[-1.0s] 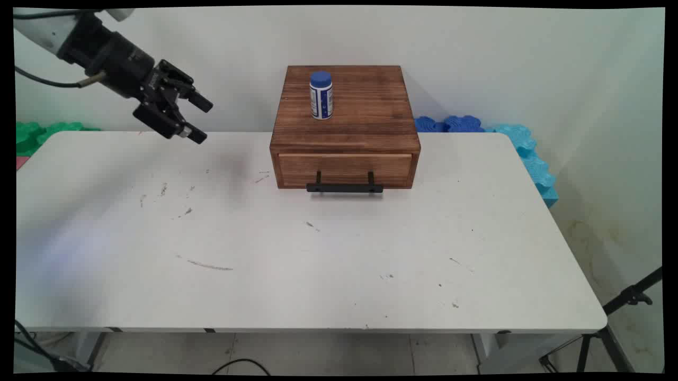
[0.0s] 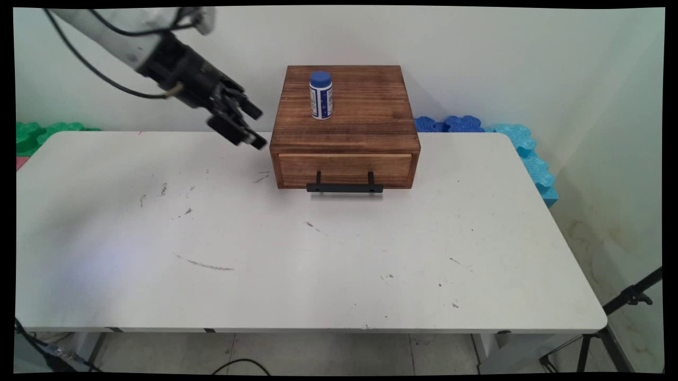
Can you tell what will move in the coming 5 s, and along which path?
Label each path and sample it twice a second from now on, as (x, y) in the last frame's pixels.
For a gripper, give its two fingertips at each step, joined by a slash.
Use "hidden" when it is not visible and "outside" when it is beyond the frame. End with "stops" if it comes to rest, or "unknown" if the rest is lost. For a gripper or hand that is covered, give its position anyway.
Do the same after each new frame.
wooden drawer with black handle: (345, 170) (345, 170) (345, 170) (345, 170) (345, 172) (345, 175) (346, 182) (346, 192) (347, 200) (347, 207) (348, 211)
small blue box: hidden hidden hidden hidden hidden hidden hidden (346, 159) (346, 163) (346, 172) (346, 177)
orange and yellow packet: hidden hidden hidden hidden hidden hidden hidden (366, 178) (366, 183) (366, 192) (366, 197)
black robot gripper: (260, 114)/(264, 144) (297, 134)/(302, 165) (321, 156)/(322, 187) (332, 172)/(335, 204) (339, 183)/(342, 216) (343, 193)/(348, 227) (347, 208)/(352, 245) (350, 230)/(354, 270) (349, 247)/(353, 289) (347, 261)/(351, 304) (345, 269)/(349, 314)

